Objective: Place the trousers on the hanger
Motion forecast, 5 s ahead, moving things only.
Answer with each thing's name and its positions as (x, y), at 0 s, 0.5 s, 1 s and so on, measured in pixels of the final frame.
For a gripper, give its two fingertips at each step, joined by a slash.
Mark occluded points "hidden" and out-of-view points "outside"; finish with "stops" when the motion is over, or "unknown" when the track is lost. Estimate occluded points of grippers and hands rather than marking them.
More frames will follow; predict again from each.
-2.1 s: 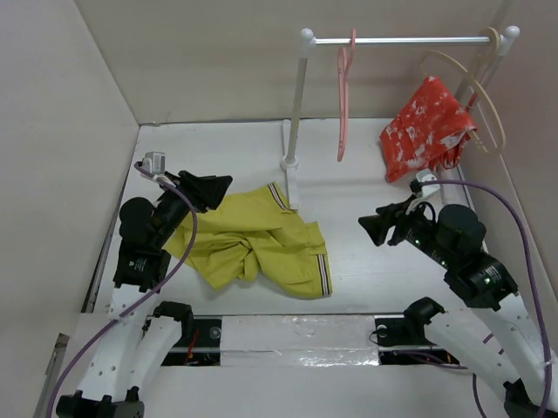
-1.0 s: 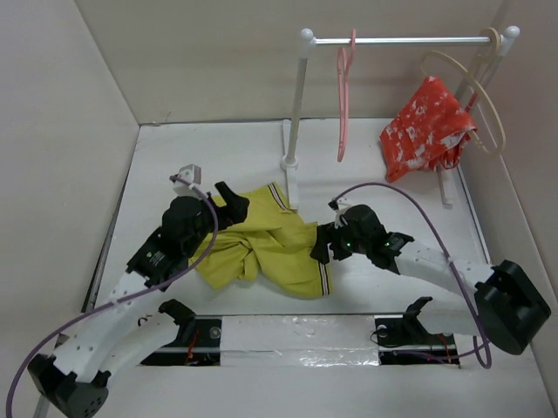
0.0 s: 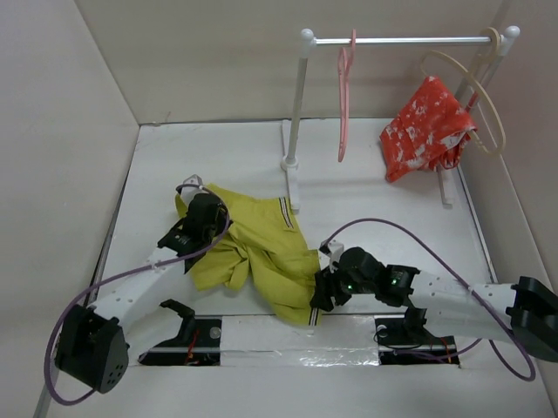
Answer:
yellow-green trousers: (250, 251) (254, 262) (257, 264) (262, 262) (274, 258) (303, 251) (309, 250) (308, 243) (298, 211) (306, 225) (301, 226)
robot's left gripper: (224, 215)/(226, 214) (221, 243)/(222, 241) (224, 249)/(226, 248) (224, 249)/(227, 247) (218, 233)/(240, 220) (210, 237)/(231, 222) (220, 262)/(233, 253) (209, 203)/(211, 202) (108, 132)/(110, 129) (159, 121)/(164, 118) (176, 174)/(200, 158)
robot's right gripper: (310, 305)/(321, 296) (287, 241)/(301, 232) (271, 229)/(290, 224) (278, 223)/(278, 223) (326, 207)/(326, 207) (377, 210)/(377, 210) (386, 208)/(386, 208) (385, 205)/(385, 205) (430, 193)/(430, 193) (402, 191)/(402, 191) (404, 172)/(424, 182)

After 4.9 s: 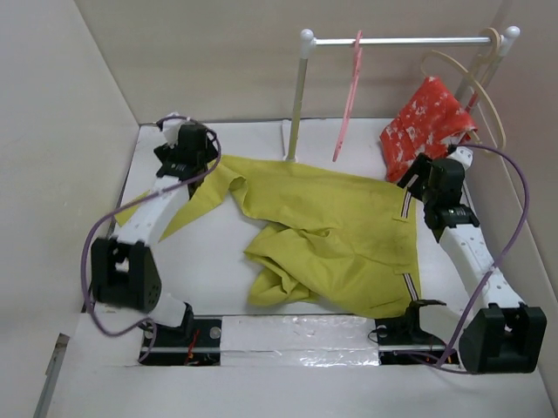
robot's left gripper: (179, 165)/(204, 150) (167, 220)/(183, 199) (240, 208)/(254, 202) (232, 251)/(253, 243) (240, 265)/(260, 260) (257, 259)/(259, 259) (231, 250)/(255, 242) (206, 230)/(225, 213) (167, 241)/(179, 218) (171, 222)/(177, 212) (165, 176)/(168, 173)
robot's right gripper: (406, 174)/(427, 185) (362, 203)/(367, 203) (396, 209)/(415, 222) (406, 208)/(417, 218) (406, 211)/(409, 214) (427, 199)/(427, 199) (428, 188)/(445, 203) (397, 209)/(397, 209) (342, 240)/(345, 239) stops

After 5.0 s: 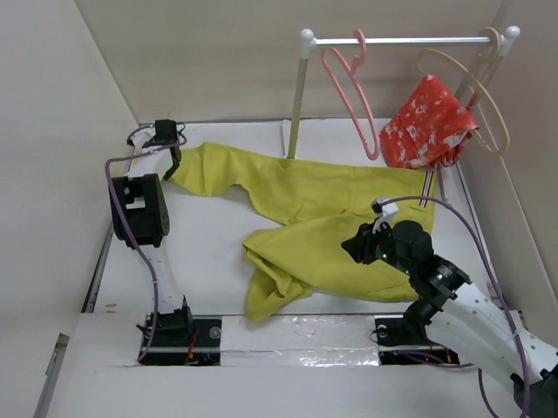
yellow-green trousers: (307, 219) (303, 216) (303, 215) (307, 214) (307, 218) (307, 220) (307, 221) (307, 221) (307, 221) (301, 217) (289, 213)
robot's left gripper: (165, 176)/(168, 173) (191, 183)/(206, 170) (208, 202)/(222, 192) (210, 194)/(225, 184) (268, 220)/(288, 218) (260, 283)/(282, 279) (278, 288)/(279, 288) (242, 208)/(250, 206) (260, 313)/(286, 315) (267, 265)/(269, 265) (160, 190)/(164, 187)
robot's right gripper: (340, 244)/(345, 242) (290, 272)/(303, 259) (265, 271)/(265, 271) (330, 203)/(330, 203) (351, 258)/(351, 258) (353, 256)/(353, 256) (351, 255)/(351, 255) (340, 246)/(355, 245) (339, 247)/(354, 245) (342, 243)/(359, 242) (352, 240)/(369, 241)

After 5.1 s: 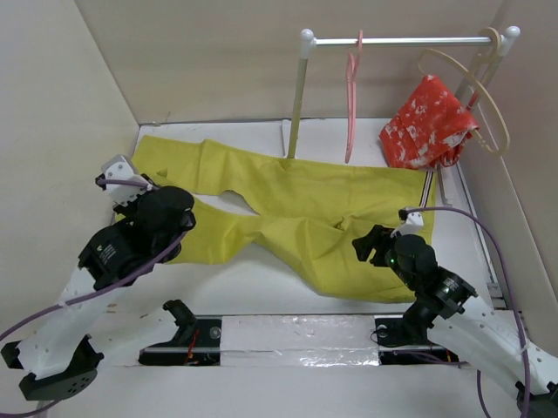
yellow-green trousers: (286, 212) (283, 217) (281, 217) (281, 217) (280, 218) (279, 220) (279, 222) (279, 222) (279, 223) (279, 225) (279, 227)
robot's left gripper: (152, 192)/(159, 188) (122, 209)/(148, 188) (281, 230)/(303, 233) (278, 254)/(303, 261) (270, 245)/(293, 252) (260, 241)/(285, 244) (211, 235)/(228, 224) (174, 195)/(186, 175) (169, 193)/(175, 185) (161, 203)/(162, 201) (152, 199)/(164, 183)
robot's right gripper: (354, 240)/(371, 242) (359, 241)/(372, 243) (396, 227)/(403, 231) (426, 230)/(443, 250) (427, 238)/(427, 238) (449, 198)/(469, 220) (373, 221)/(373, 221) (330, 257)/(330, 257) (335, 253)/(338, 251) (329, 255)/(334, 252) (322, 259)/(326, 257)

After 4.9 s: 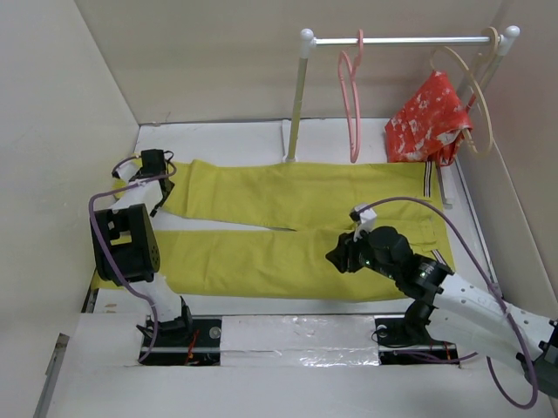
yellow-green trousers: (279, 227) (279, 227) (280, 227) (285, 223) (287, 222) (289, 222) (291, 220) (293, 214) stops
robot's left gripper: (151, 209)/(162, 194) (189, 157)/(191, 154) (190, 169)/(193, 166) (191, 202)/(205, 191) (174, 245)/(182, 228) (171, 265)/(176, 250) (181, 263)/(185, 250) (170, 220)/(177, 206) (152, 227)/(155, 220) (147, 240)/(155, 223) (152, 222)/(152, 220)
robot's right gripper: (325, 255)/(334, 250) (269, 279)/(275, 272) (231, 271)/(233, 269) (260, 231)/(260, 231) (260, 233)/(260, 233) (270, 225)/(270, 225) (271, 223)/(273, 222) (267, 220)/(281, 211) (272, 219)/(272, 218) stops

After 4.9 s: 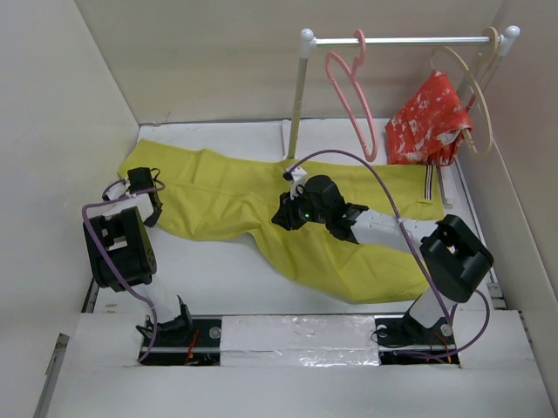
yellow-green trousers: (292, 213) (293, 217) (289, 221) (290, 224) (291, 222) (289, 221) (289, 220) (289, 220) (291, 222) (297, 231) (303, 233)
robot's left gripper: (151, 222)/(152, 220) (133, 185)/(134, 183) (108, 179)/(110, 177) (152, 192)/(155, 191) (170, 207)/(173, 206) (175, 213)/(177, 212) (169, 215)/(171, 214) (165, 214)/(167, 214) (159, 213)/(161, 212) (135, 207)/(137, 205) (140, 191)/(143, 189)
robot's right gripper: (271, 220)/(274, 218) (282, 213)/(284, 212) (370, 208)/(370, 208) (408, 230)/(410, 232) (391, 207)/(393, 208) (423, 222)/(439, 243) (430, 253)/(436, 272) (429, 259)/(432, 268) (453, 229)/(453, 229) (478, 222)/(478, 222) (455, 226)/(455, 226)

